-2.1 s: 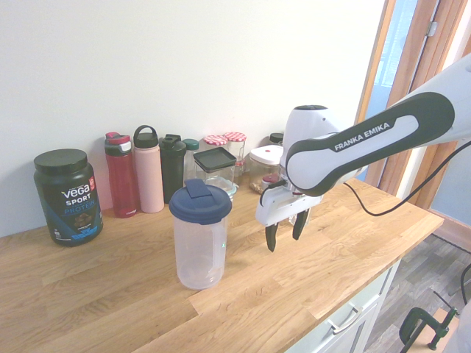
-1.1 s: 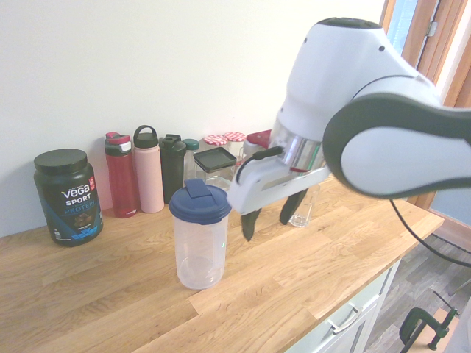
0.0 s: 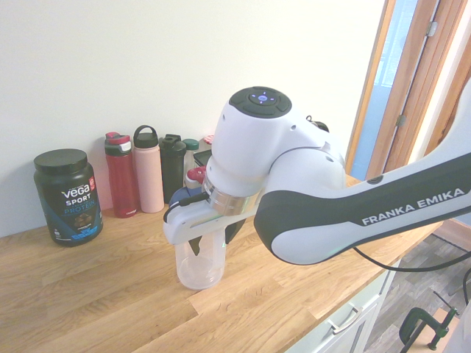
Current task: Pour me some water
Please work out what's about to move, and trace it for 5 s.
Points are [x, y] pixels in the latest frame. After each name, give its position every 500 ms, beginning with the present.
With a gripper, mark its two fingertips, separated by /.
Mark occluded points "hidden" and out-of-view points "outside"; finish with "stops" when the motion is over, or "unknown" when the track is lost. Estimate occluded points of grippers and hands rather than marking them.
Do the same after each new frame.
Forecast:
clear pitcher with blue lid: [200, 235] [197, 234] [195, 232] [239, 213] [317, 198] [367, 189] [359, 178] [350, 166] [350, 163] [354, 171] [362, 164]
robot gripper: [197, 256]/[227, 244] [201, 252]/[219, 244] [206, 249]/[220, 242] [255, 224]/[267, 216] [342, 200]/[347, 195] [396, 186]/[394, 182] [382, 170]/[380, 166] [369, 154]/[366, 150] [370, 151]/[366, 148] [375, 157]/[371, 154] [384, 153]/[380, 149]

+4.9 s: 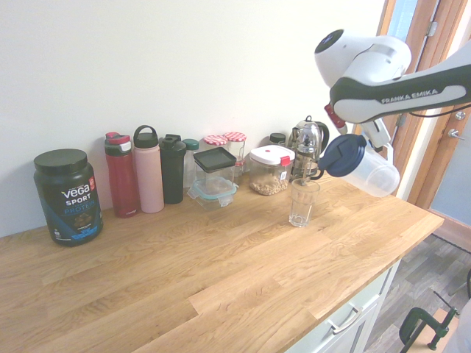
clear pitcher with blue lid: [359, 165] [371, 161] [365, 166] [368, 178] [369, 194] [319, 205] [275, 213] [245, 219] [214, 225] [195, 235] [181, 238]
robot gripper: [381, 152]/[377, 149] [393, 154]/[391, 150] [383, 163]/[386, 159] [386, 179]/[391, 176] [391, 196]/[396, 192] [344, 210]/[350, 205] [299, 219]/[308, 212] [266, 227]/[276, 218] [232, 234]/[244, 223] [211, 247]/[224, 236] [197, 254]/[210, 244]

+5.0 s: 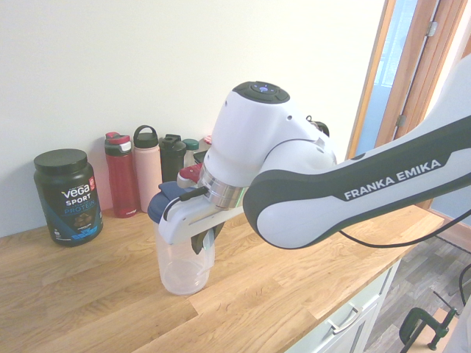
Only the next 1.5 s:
robot gripper: [197, 254]/[210, 244] [195, 254]/[208, 244] [202, 266]/[222, 250] [207, 274]/[232, 254]

